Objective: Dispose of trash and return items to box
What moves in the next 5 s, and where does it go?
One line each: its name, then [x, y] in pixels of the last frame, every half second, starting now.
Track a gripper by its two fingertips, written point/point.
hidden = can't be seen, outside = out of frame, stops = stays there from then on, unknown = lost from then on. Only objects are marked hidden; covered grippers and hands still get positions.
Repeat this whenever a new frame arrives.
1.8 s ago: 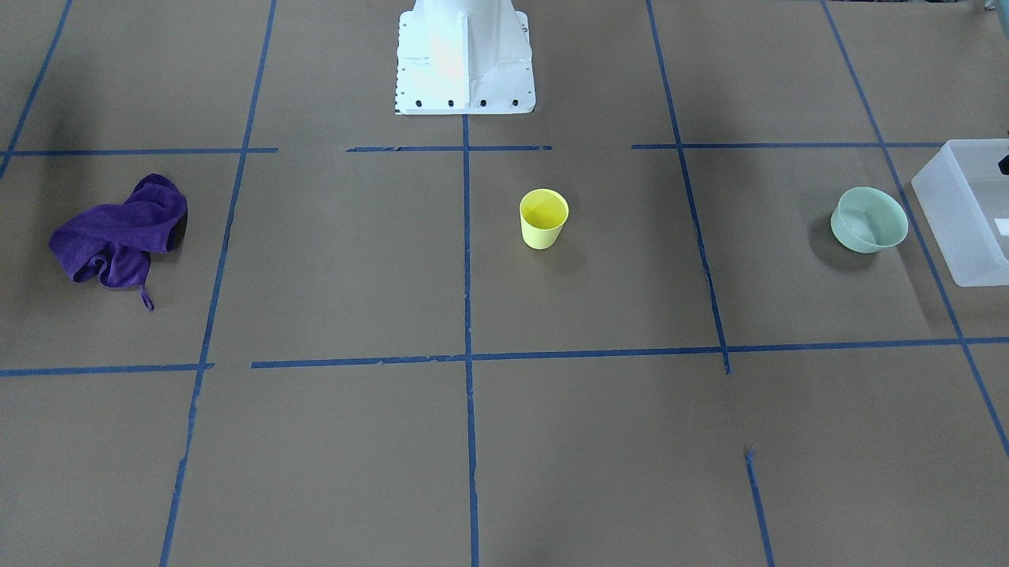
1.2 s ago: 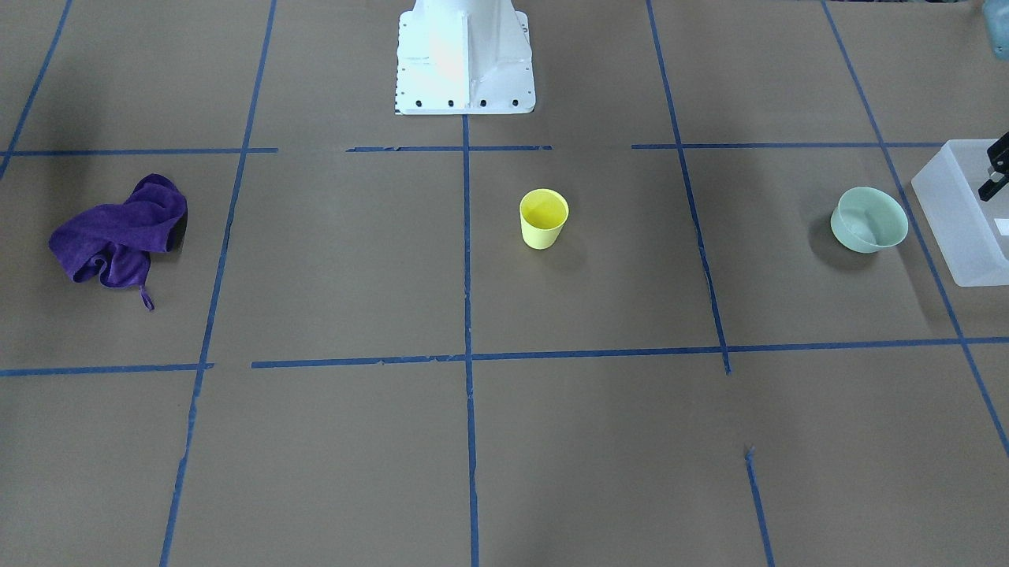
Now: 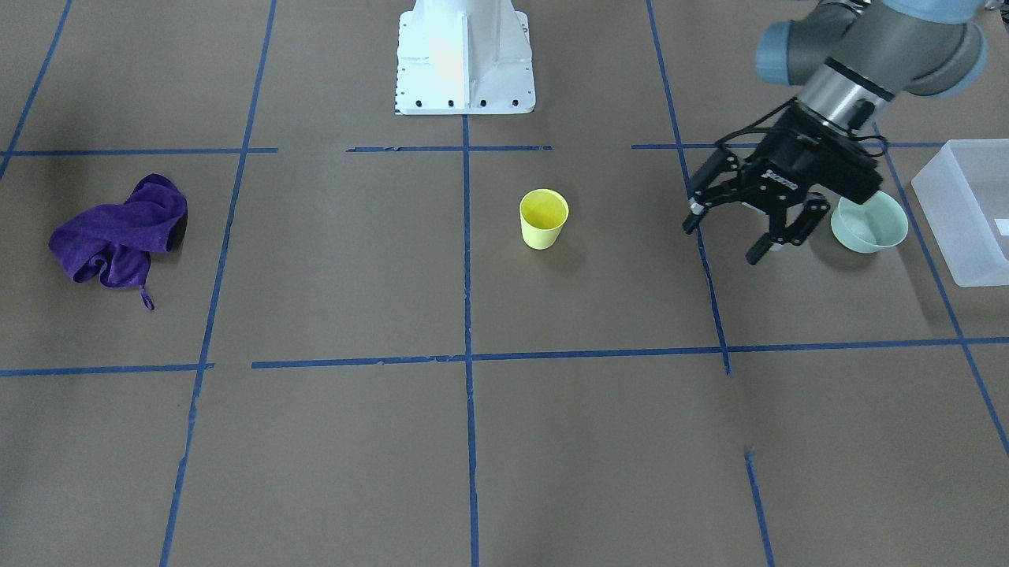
yellow cup: [542, 219] [542, 219] [557, 222] [599, 230] [640, 239] [667, 244] hidden hidden hidden [1004, 183] [990, 180]
right gripper: [689, 228]/[752, 260] [611, 220]/[665, 232] [577, 217]/[621, 217] [621, 226]/[651, 226] [664, 235]/[681, 235] [692, 241]/[700, 241] outside outside outside outside outside

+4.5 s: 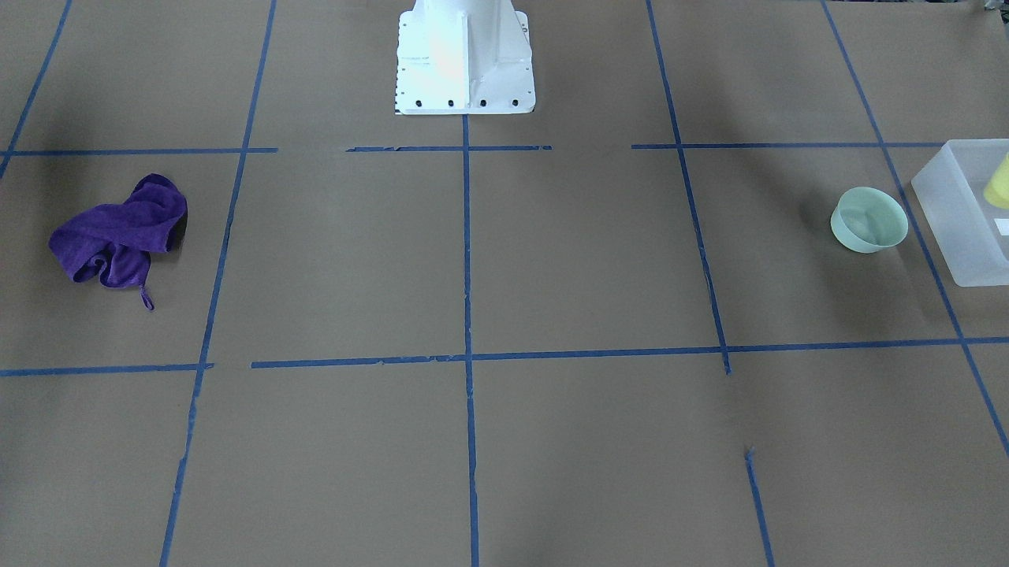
yellow cup: [1004, 183] [990, 180] stops

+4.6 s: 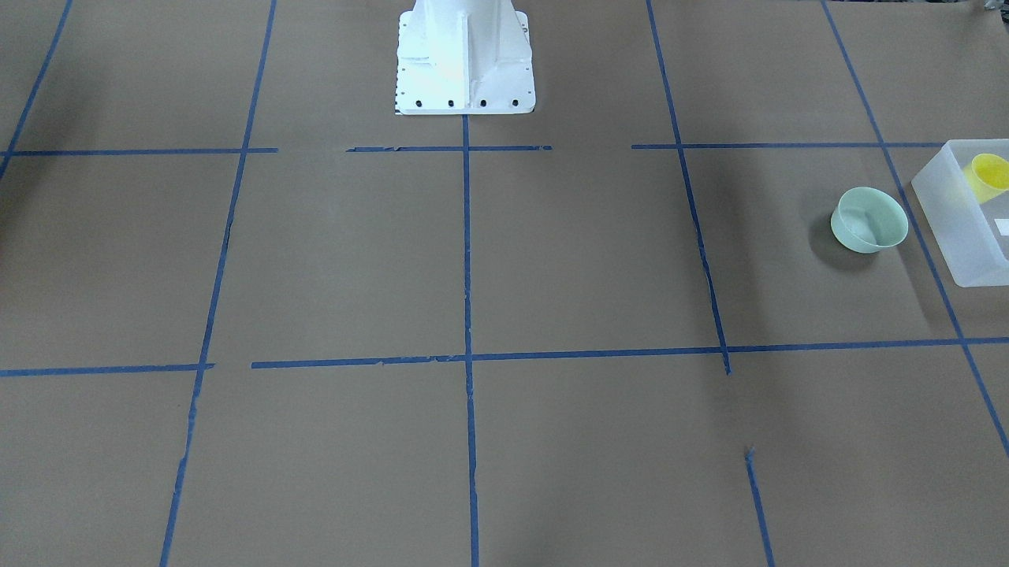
pale green bowl: [869, 219] [869, 219] [869, 219] [868, 219] [865, 221] [860, 221] [840, 205] [852, 185] [936, 181] [996, 178] hidden
right gripper: outside outside outside [880, 222]/[934, 240] [888, 227]/[917, 238] [893, 230]/[900, 235] [874, 213]/[880, 218] [872, 197]/[878, 202] outside outside outside

